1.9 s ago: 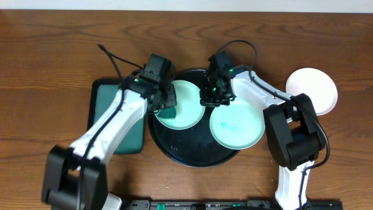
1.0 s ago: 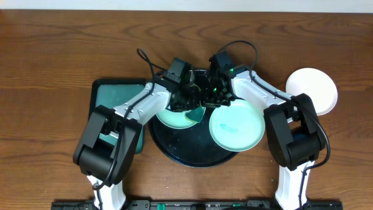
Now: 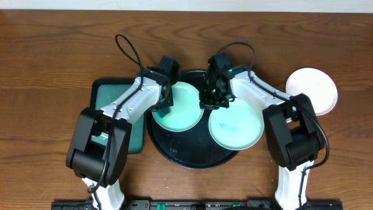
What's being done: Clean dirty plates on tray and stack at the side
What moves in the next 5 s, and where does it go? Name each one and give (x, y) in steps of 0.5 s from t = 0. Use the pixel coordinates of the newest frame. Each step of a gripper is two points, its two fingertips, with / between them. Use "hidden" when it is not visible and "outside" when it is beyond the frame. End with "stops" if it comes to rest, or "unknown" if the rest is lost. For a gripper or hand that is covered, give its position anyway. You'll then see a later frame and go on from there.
mint green plate: (178, 107) (178, 113) (178, 111) (179, 110) (178, 110) (178, 110) (178, 110) (179, 105) (184, 94) (200, 82) (223, 109)
green and yellow sponge: (164, 109) (172, 121) (175, 118) (167, 114) (127, 112) (122, 120) stops
robot's left gripper: (153, 105)/(155, 105) (176, 116)/(177, 116) (193, 116)/(194, 116) (165, 107)/(167, 107) (118, 104)/(119, 104) (114, 112)/(122, 109) (112, 104)/(126, 98) (112, 103)/(131, 97) (114, 106)/(133, 100) stops
robot's right gripper: (201, 107)/(201, 107) (201, 108)/(201, 108) (201, 109)/(201, 109) (202, 109)/(202, 109) (202, 109)/(202, 109) (202, 109)/(202, 109) (201, 109)/(201, 109) (202, 106)/(202, 106) (207, 100)/(207, 100) (224, 81)/(224, 81) (255, 105)/(255, 105)

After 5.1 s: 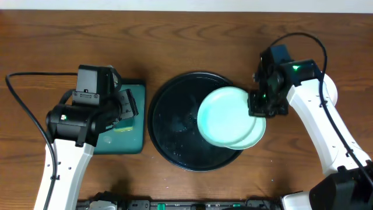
mint green plate: (227, 117) (193, 107) (197, 94) (198, 79) (198, 65) (201, 69) (204, 69) (199, 74) (197, 78) (201, 80) (211, 75)
robot's right gripper: (255, 114)/(255, 114) (220, 101)/(220, 101) (223, 83)/(223, 83) (232, 67)/(232, 67) (214, 50)/(214, 50) (207, 58)/(207, 58) (216, 55)/(216, 55) (212, 60)/(212, 60) (225, 56)/(225, 56) (215, 67)/(215, 67) (230, 71)/(230, 71)

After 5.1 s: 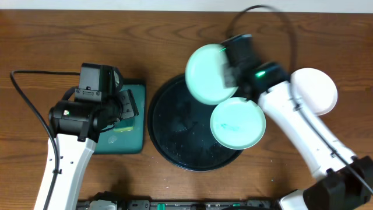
mint green plate: (213, 74) (280, 64) (313, 91) stops
mint green plate: (238, 123) (238, 123) (238, 123) (238, 123) (238, 123) (238, 123) (238, 123) (235, 117) (222, 110) (210, 112) (209, 112)
robot's left gripper: (115, 108)/(133, 103) (115, 108)/(133, 103) (115, 108)/(133, 103) (115, 108)/(133, 103) (115, 108)/(133, 103) (115, 108)/(133, 103) (115, 108)/(133, 103) (115, 108)/(133, 103) (115, 108)/(133, 103) (120, 107)/(132, 103) (114, 112)/(126, 107)
robot's right gripper: (243, 68)/(243, 68) (321, 77)/(321, 77) (339, 108)/(339, 108) (332, 104)/(337, 111) (303, 84)/(311, 90) (254, 91)/(281, 100) (258, 120)/(276, 126) (253, 117)/(261, 119) (252, 112)/(252, 112) (233, 113)/(233, 113) (233, 114)/(233, 114)

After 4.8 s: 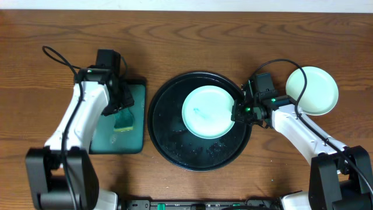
green and yellow sponge: (123, 120) (123, 120) (114, 95) (100, 73) (91, 65) (90, 65) (90, 65) (91, 65) (91, 65) (97, 69) (108, 81)
robot's left gripper: (114, 109)/(126, 103) (119, 116)/(127, 112) (121, 109)/(122, 109) (98, 81)/(100, 81) (90, 80)/(91, 79) (90, 80)/(91, 79) (90, 79)/(92, 79) (90, 79)/(92, 79) (90, 79)/(92, 79) (91, 80)/(92, 80) (108, 92)/(109, 91)

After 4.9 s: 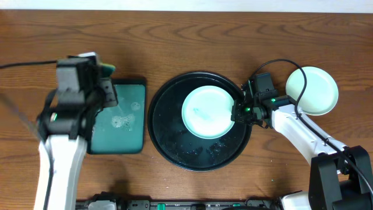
mint green plate: (209, 112) (209, 112) (200, 115) (192, 118) (189, 120) (189, 120) (187, 118) (186, 120) (186, 124) (187, 122) (187, 118)
green and yellow sponge: (104, 73) (122, 111) (149, 118) (169, 120) (179, 125) (198, 127) (182, 115) (175, 119) (182, 133) (194, 126) (187, 112)
robot's left gripper: (103, 87)/(104, 87) (121, 112)/(122, 111) (144, 111)/(145, 110) (170, 112)/(171, 112) (180, 121)/(181, 121) (208, 124)/(209, 124) (179, 111)/(180, 110) (157, 110)/(158, 110) (186, 132)/(187, 132) (202, 127)/(203, 127) (184, 104)/(185, 104)
robot's right gripper: (233, 114)/(233, 114) (233, 114)/(233, 114) (228, 115)/(228, 115) (213, 122)/(213, 122) (212, 122)/(212, 122) (212, 122)/(212, 122) (210, 122)/(210, 122) (208, 122)/(208, 122) (210, 122)/(210, 122) stops

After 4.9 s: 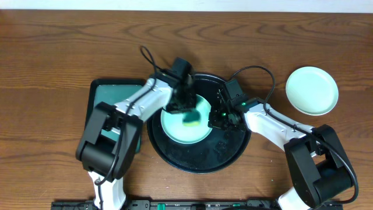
mint green plate: (187, 118) (187, 118) (186, 118) (186, 118) (186, 118) (186, 119) (186, 120) (191, 110) (204, 106) (215, 103) (220, 93)
green and yellow sponge: (192, 114) (168, 106) (143, 97) (133, 106) (123, 114) (117, 120) stops
robot's left gripper: (189, 109)/(190, 108) (171, 101)/(172, 101) (139, 88)/(140, 88) (105, 99)/(106, 99) (107, 119)/(120, 112) (113, 103)/(135, 93) (117, 105)/(140, 96) (117, 108)/(141, 98) stops
robot's right gripper: (211, 124)/(211, 124) (210, 123)/(210, 123) (211, 124)/(211, 124) (210, 124)/(210, 124) (210, 124)/(210, 124) (210, 124)/(210, 124) (212, 123)/(212, 123) (212, 105)/(212, 105) (230, 101)/(230, 101) (240, 91)/(240, 91) (232, 88)/(232, 88)

